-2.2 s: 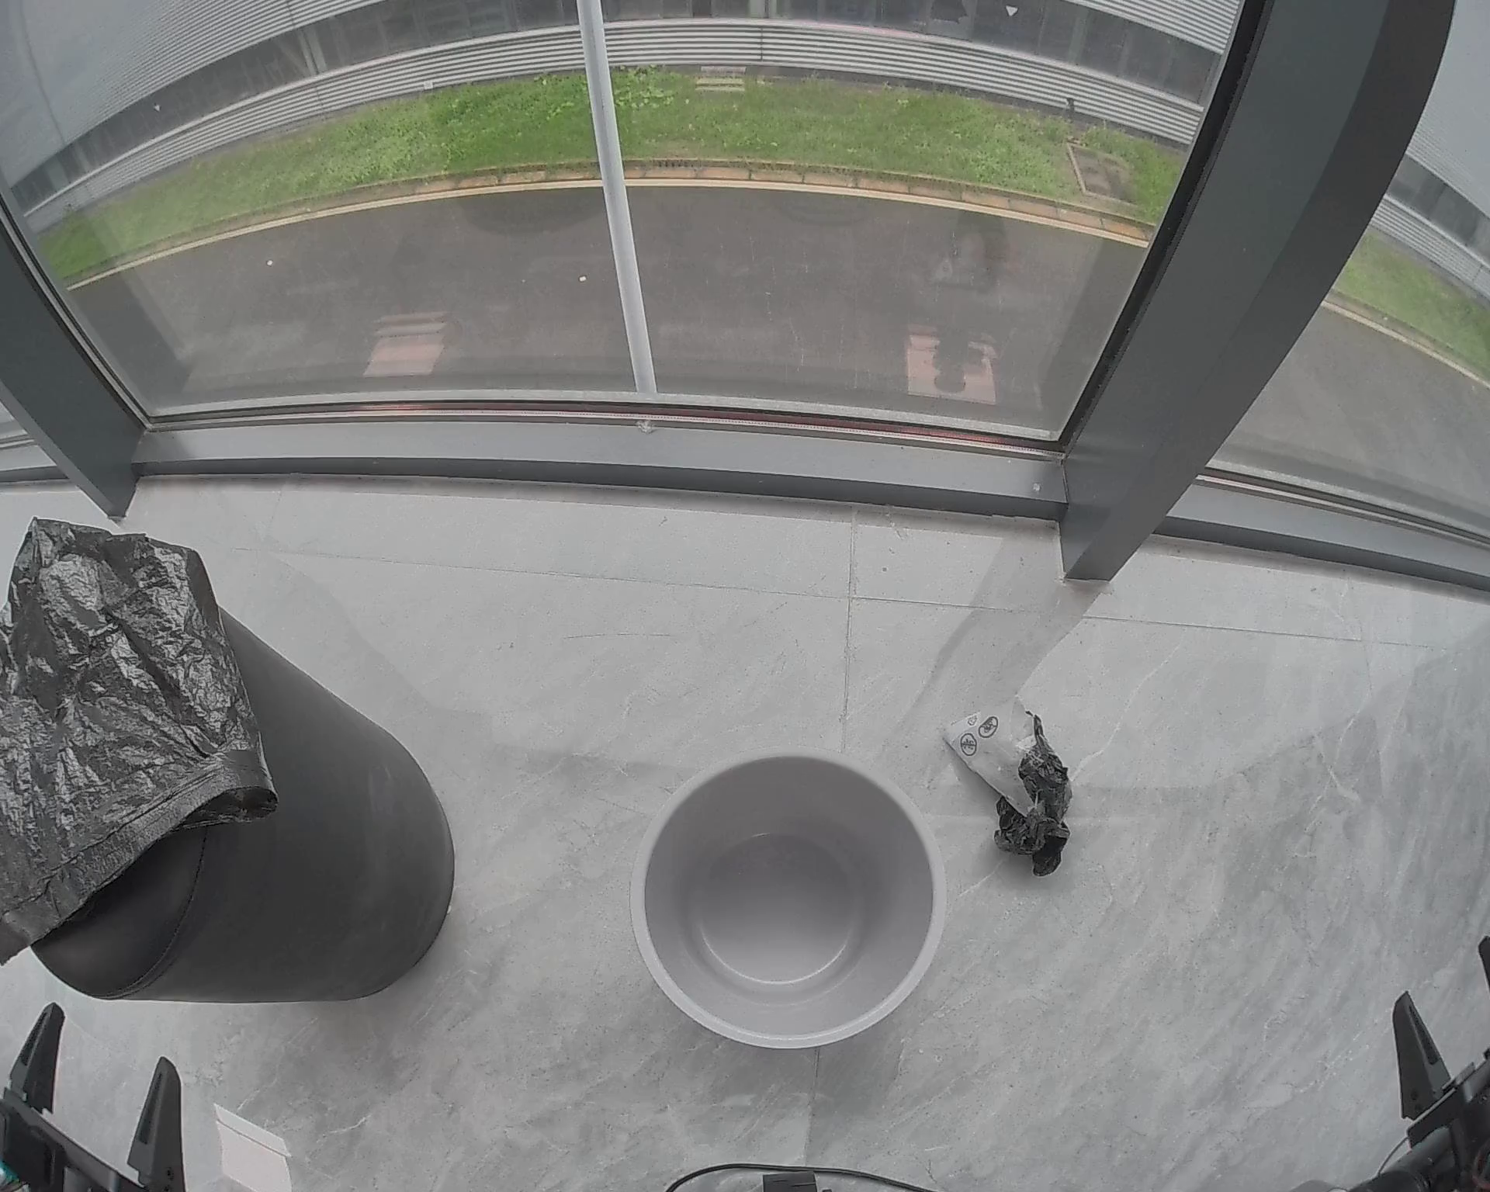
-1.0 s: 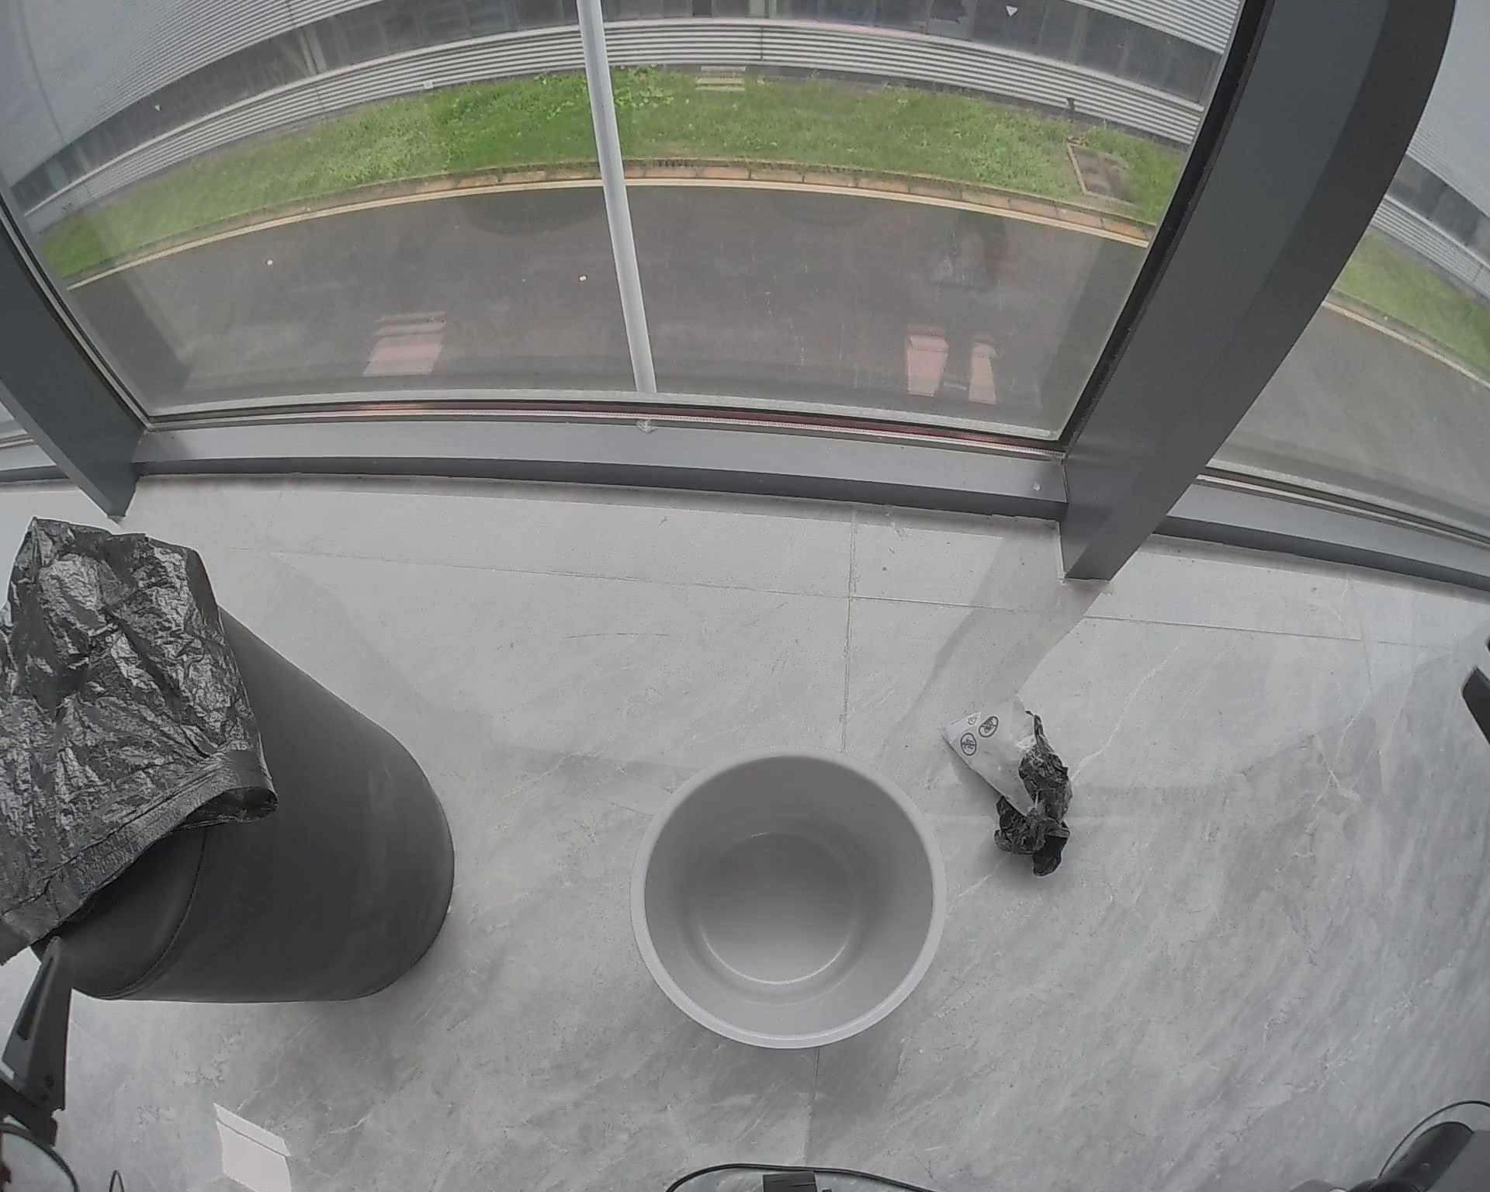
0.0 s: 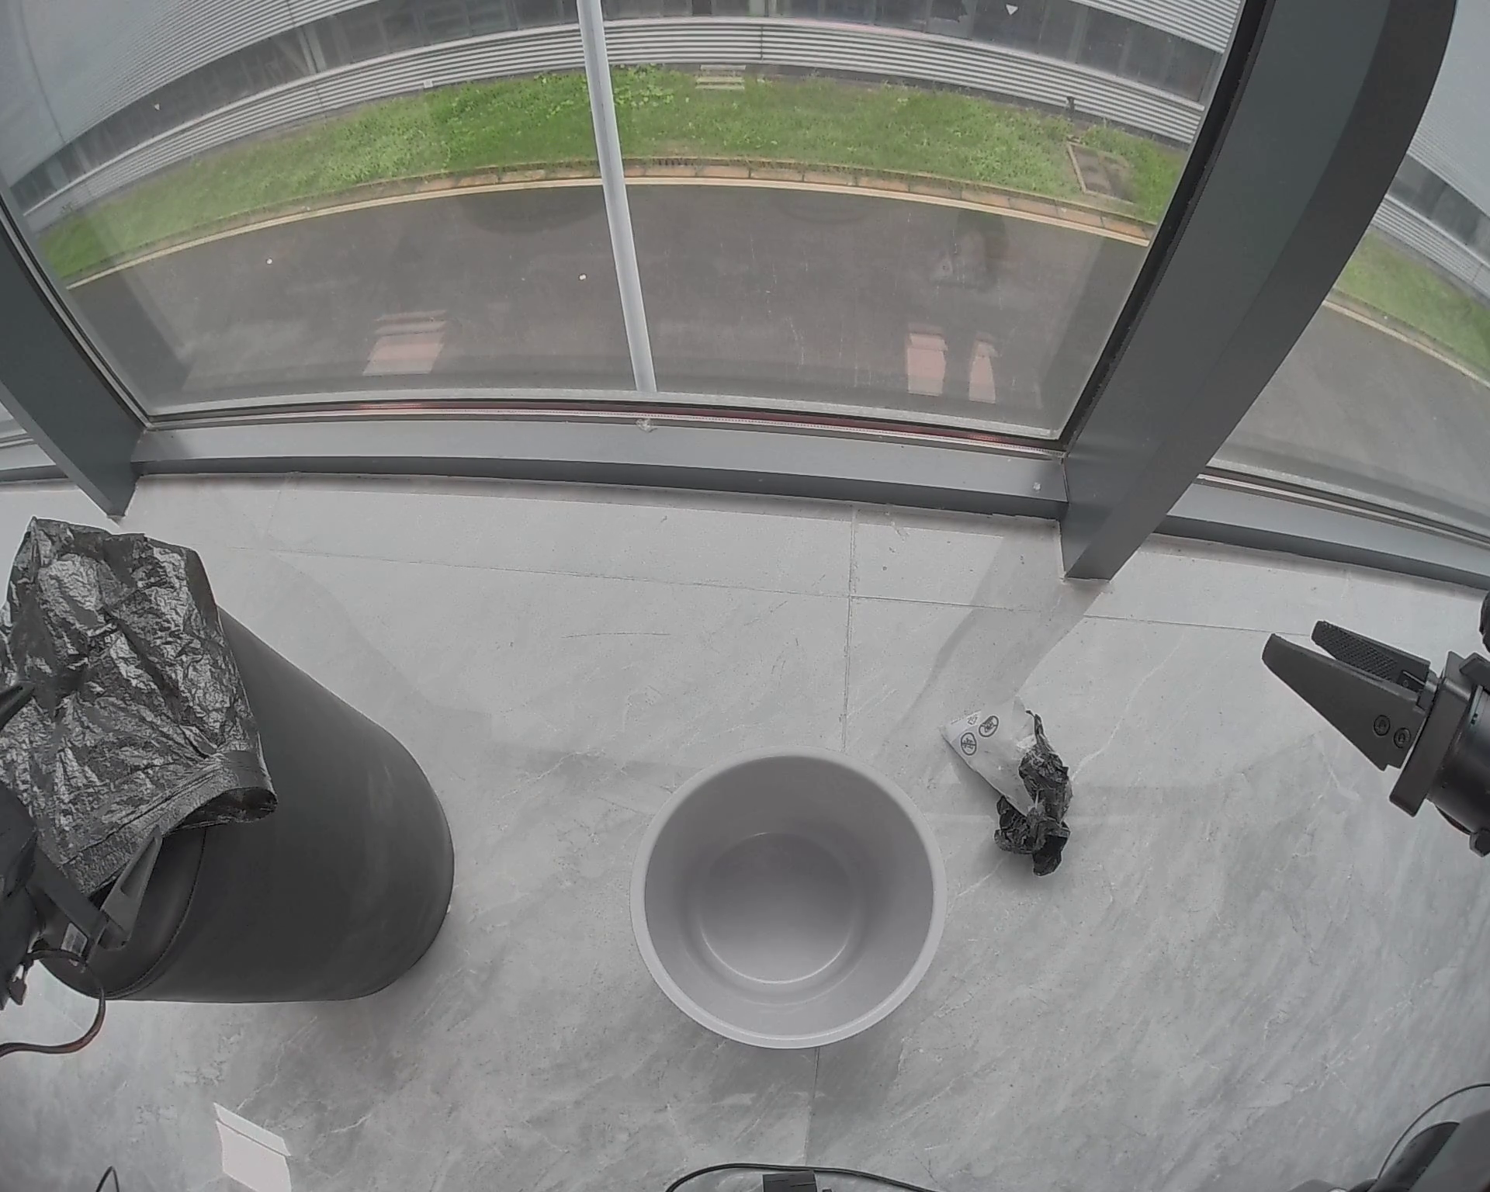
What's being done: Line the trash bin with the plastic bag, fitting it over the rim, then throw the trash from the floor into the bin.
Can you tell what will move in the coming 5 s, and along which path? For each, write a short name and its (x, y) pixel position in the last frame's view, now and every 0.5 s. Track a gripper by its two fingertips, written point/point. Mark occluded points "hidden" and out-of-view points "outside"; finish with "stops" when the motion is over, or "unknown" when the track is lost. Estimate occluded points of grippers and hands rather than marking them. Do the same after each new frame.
black plastic bag: (112, 717) (112, 717) (112, 717) (112, 716) (111, 708) (123, 684) (156, 649) (189, 615) (303, 547) (461, 473) (498, 461)
robot's left gripper: (46, 698)/(162, 834) (108, 693)/(216, 839) (133, 659)/(237, 794) (136, 659)/(234, 786) (147, 631)/(244, 737) (205, 705)/(209, 710) (196, 542)/(202, 545) (229, 382)/(233, 377) (354, 276)/(355, 265) (466, 226)/(467, 214) (546, 232)/(547, 220)
robot's right gripper: (1274, 650)/(1318, 635) (1252, 664)/(1302, 650) (1244, 660)/(1297, 649) (1236, 660)/(1292, 650) (1235, 666)/(1290, 655) (1229, 691)/(1285, 676) (1235, 707)/(1291, 684) (1198, 801)/(1264, 725) (1078, 771)/(1175, 697) (872, 781)/(1005, 701) (640, 825)/(802, 745)

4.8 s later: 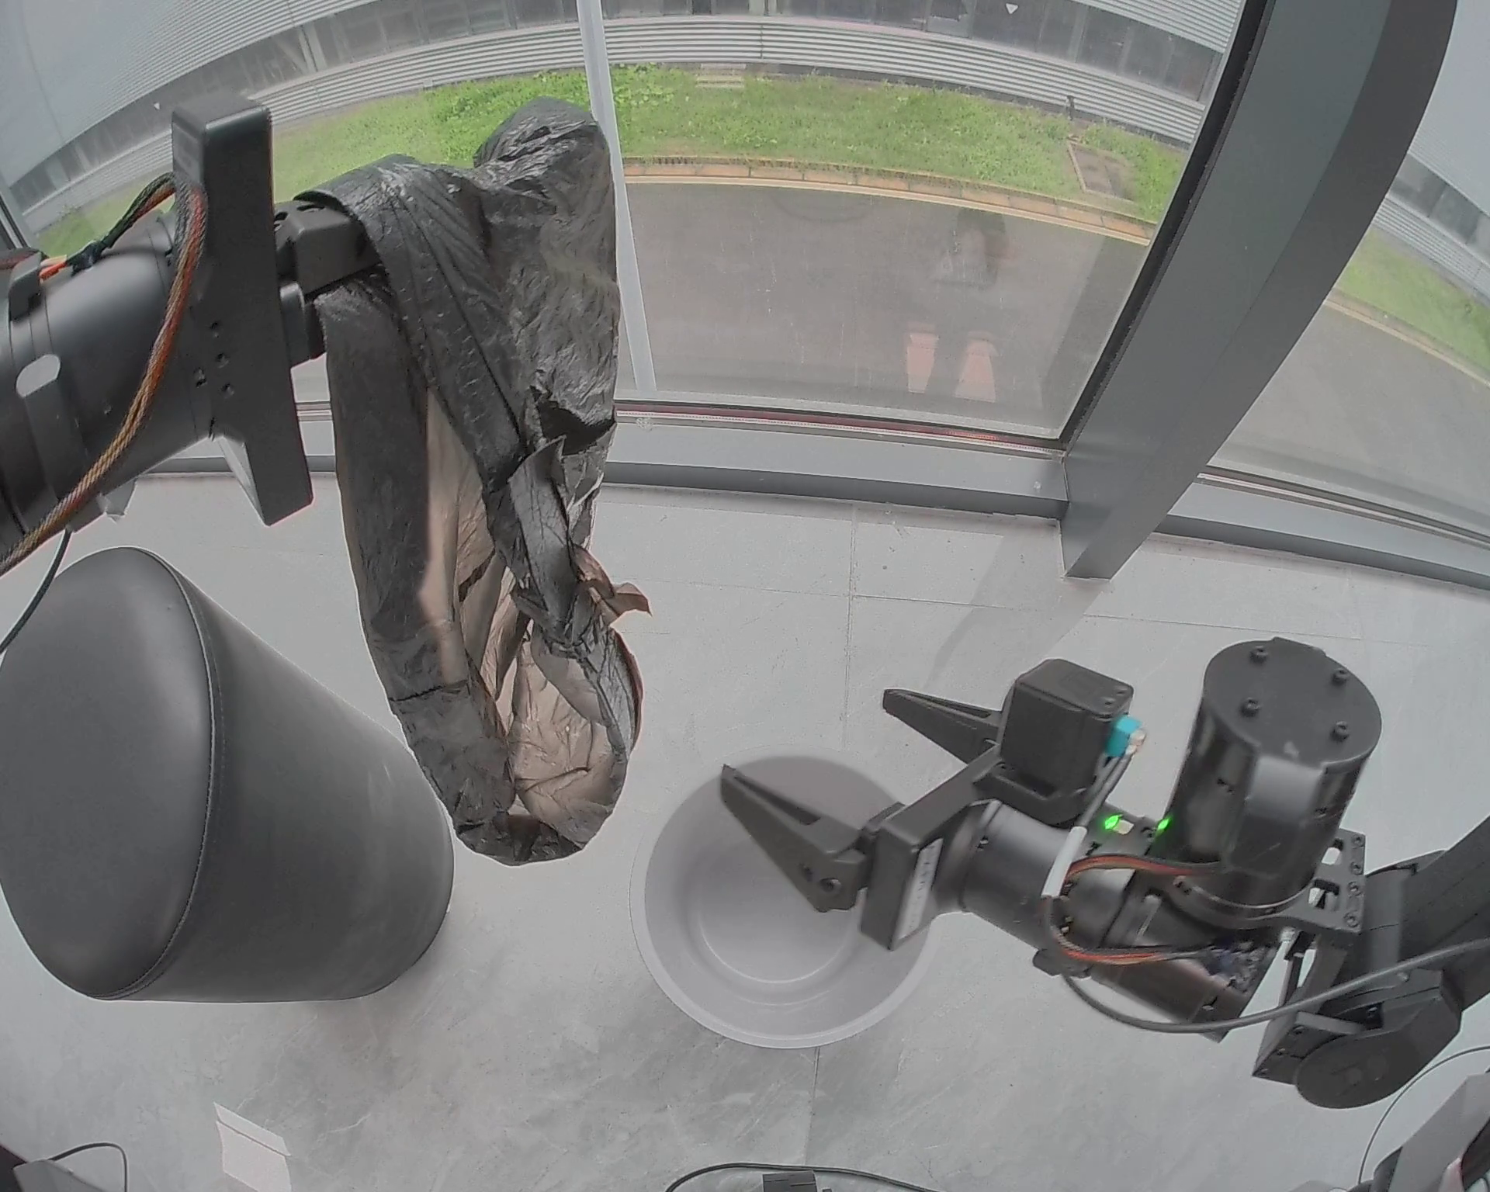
black plastic bag: (489, 466) (512, 454) (473, 437) (433, 419) (454, 433) (470, 428) (513, 523) (616, 715) (714, 872) (780, 957) (793, 967)
robot's left gripper: (534, 236)/(535, 224) (539, 208)/(540, 195) (496, 174)/(496, 160) (482, 172)/(481, 158) (509, 200)/(509, 184) (532, 229)/(532, 213) (536, 294)/(536, 279) (594, 625)/(595, 615) (610, 800)/(613, 794) (647, 990)/(652, 987) (686, 1017)/(691, 1014)
robot's right gripper: (722, 783)/(878, 709) (602, 852)/(762, 777) (557, 800)/(718, 744) (530, 794)/(685, 742) (521, 796)/(674, 742) (602, 757)/(633, 748) (661, 813)/(667, 810) (765, 920)/(771, 915) (879, 976)/(884, 972) (940, 959)/(944, 956) (930, 953)/(934, 951)

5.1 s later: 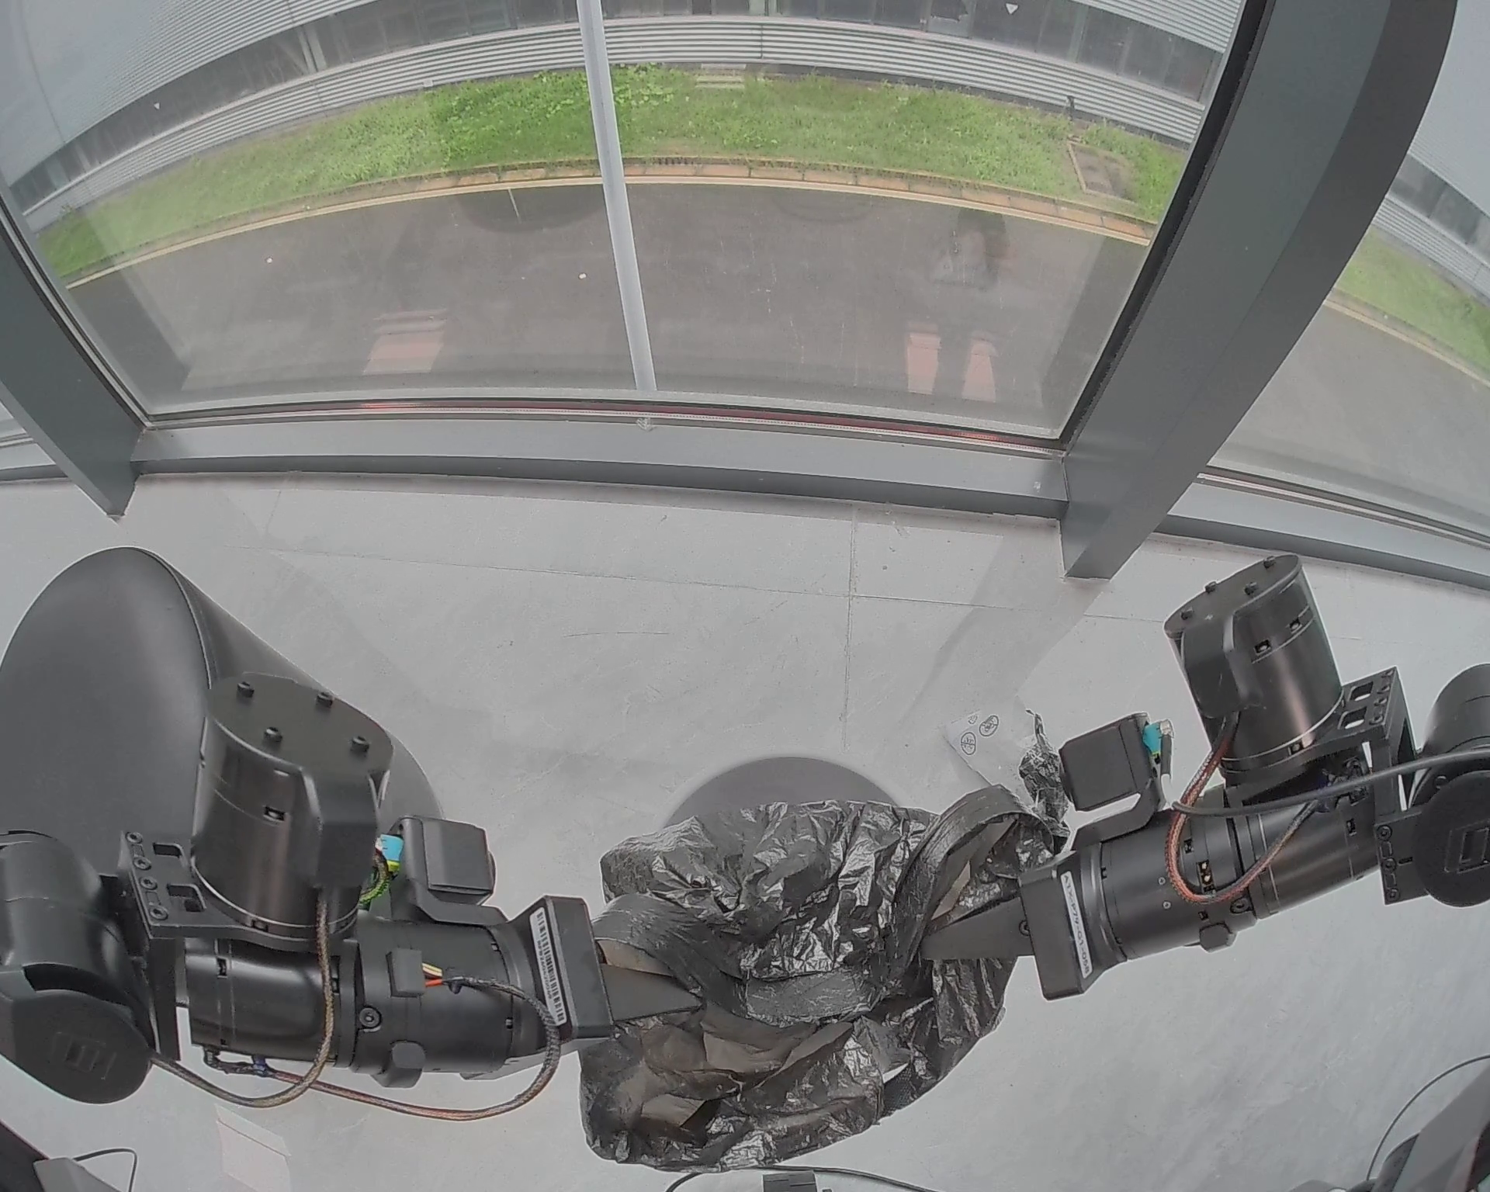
black plastic bag: (794, 966) (781, 935) (767, 931) (770, 914) (777, 922) (784, 946) (789, 953) (793, 948) (791, 945) (783, 941) (777, 938)
robot's left gripper: (696, 1008)/(702, 1005) (691, 981)/(696, 980) (688, 952)/(693, 950) (682, 925)/(686, 923) (683, 946)/(687, 945) (679, 994)/(684, 992) (699, 1009)/(703, 1007) (710, 994)/(714, 992) (709, 988)/(714, 986) (702, 969)/(706, 967) (698, 961)/(702, 959)
robot's right gripper: (924, 945)/(928, 943) (879, 911)/(883, 909) (860, 926)/(864, 924) (864, 912)/(867, 911) (893, 961)/(897, 960) (922, 989)/(925, 987) (910, 975)/(913, 973) (921, 974)/(931, 969) (916, 959)/(1000, 912) (856, 897)/(970, 829) (796, 979)/(906, 894)

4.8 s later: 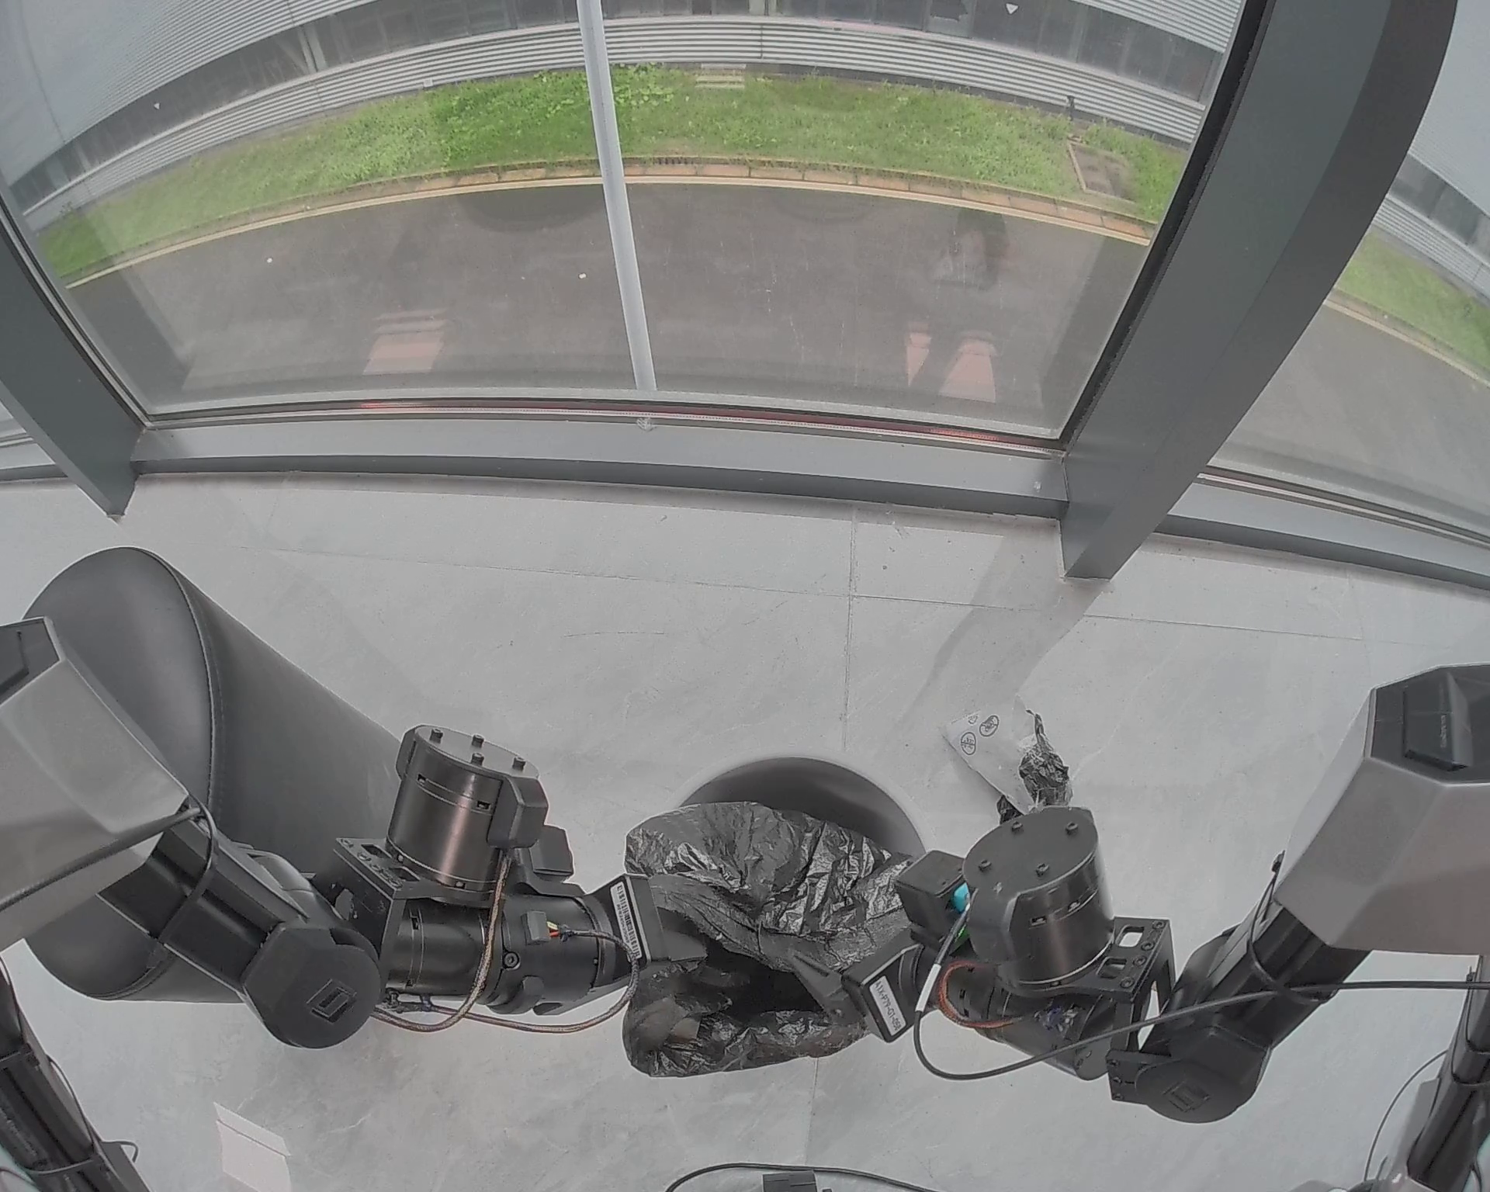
black plastic bag: (775, 938) (780, 938) (773, 934) (772, 922) (771, 910) (772, 899) (776, 886) stops
robot's left gripper: (698, 962)/(703, 960) (697, 960)/(702, 958) (690, 944)/(695, 942) (688, 937)/(692, 935) (652, 891)/(656, 890) (650, 867)/(654, 866) (634, 865)/(638, 864) (632, 843)/(636, 842) (623, 846)/(638, 842) (575, 822)/(666, 794) (558, 831)/(645, 802)
robot's right gripper: (800, 957)/(912, 873) (788, 1010)/(894, 922) (806, 959)/(914, 884) (803, 862)/(921, 800) (830, 789)/(947, 742) (826, 748)/(944, 710) (837, 719)/(951, 689) stops

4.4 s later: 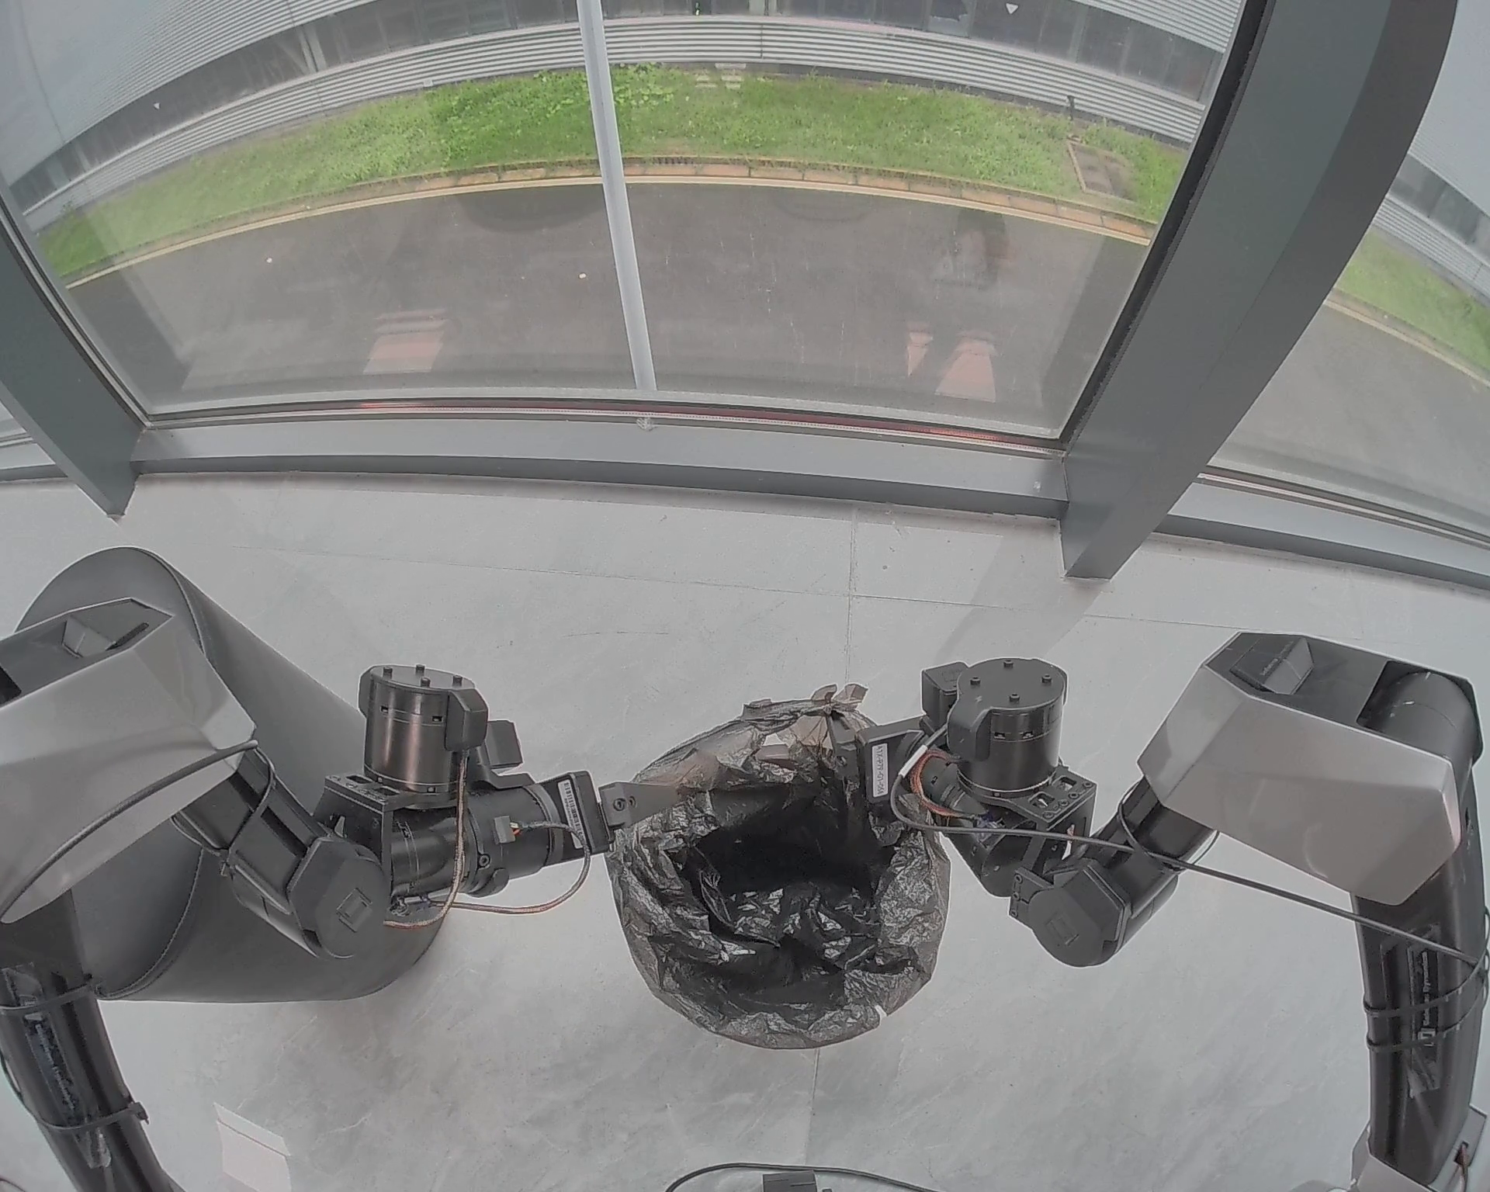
black plastic bag: (782, 878) (784, 878) (785, 879) (787, 880) (787, 879) (787, 878) (781, 898) (776, 918) (771, 938) (771, 938) (776, 921)
grey round trash bin: (789, 901) (789, 901) (789, 901) (789, 901) (789, 901) (789, 901) (784, 917) (778, 934) (773, 950) (773, 950) (778, 933)
robot's left gripper: (581, 834)/(672, 807) (557, 830)/(645, 800) (559, 848)/(646, 818) (559, 843)/(643, 805) (539, 814)/(619, 770) stops
robot's right gripper: (836, 713)/(949, 687) (839, 710)/(950, 687) (840, 725)/(949, 701) (839, 718)/(950, 696) (851, 718)/(962, 701) (849, 712)/(961, 695) (852, 781)/(958, 751) (867, 748)/(974, 722) (779, 836)/(892, 790) (798, 848)/(905, 808) (809, 820)/(916, 786)

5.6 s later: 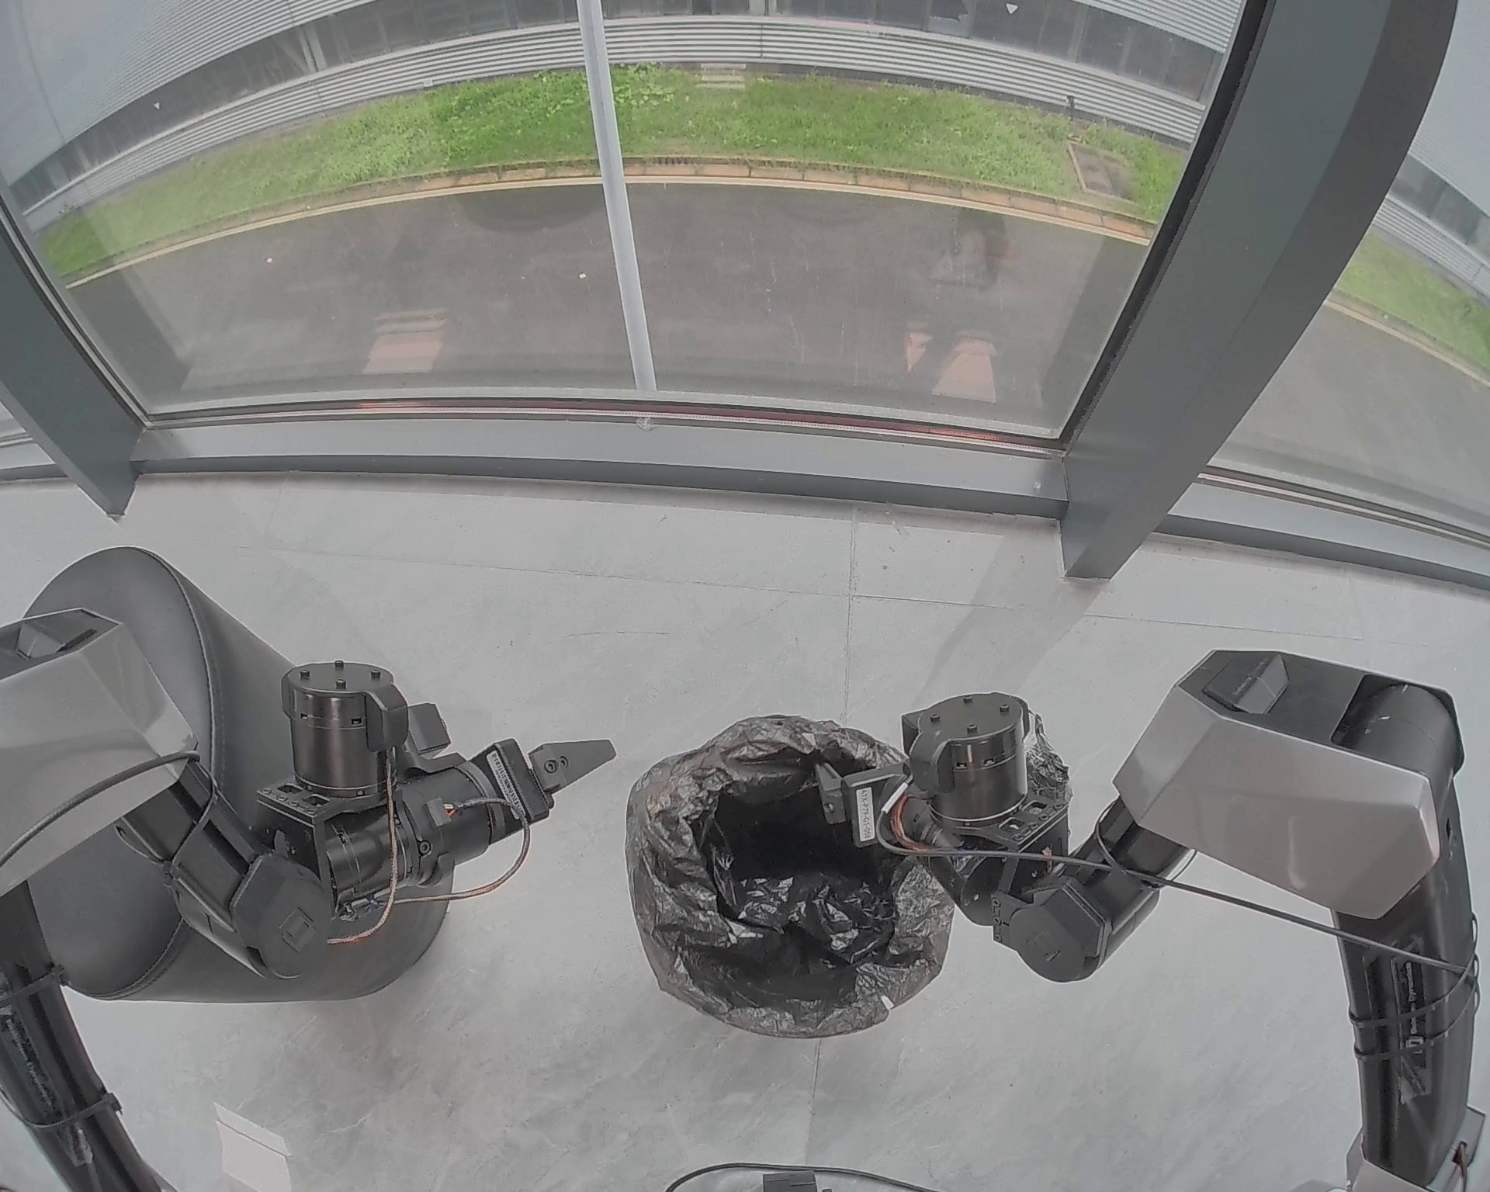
black plastic bag: (789, 875) (794, 843) (794, 843) (794, 843) (796, 843) (798, 843) (805, 844) stops
grey round trash bin: (791, 887) (796, 854) (796, 854) (796, 854) (796, 854) (800, 854) (807, 855) stops
robot's right gripper: (830, 764)/(940, 738) (850, 738)/(960, 717) (842, 774)/(956, 746) (882, 810)/(992, 781) (908, 832)/(1016, 801) (920, 844)/(1026, 808) (934, 863)/(1039, 823) (933, 858)/(1040, 819) (925, 826)/(1036, 791) (956, 752)/(1073, 724) (1009, 709)/(1113, 702)

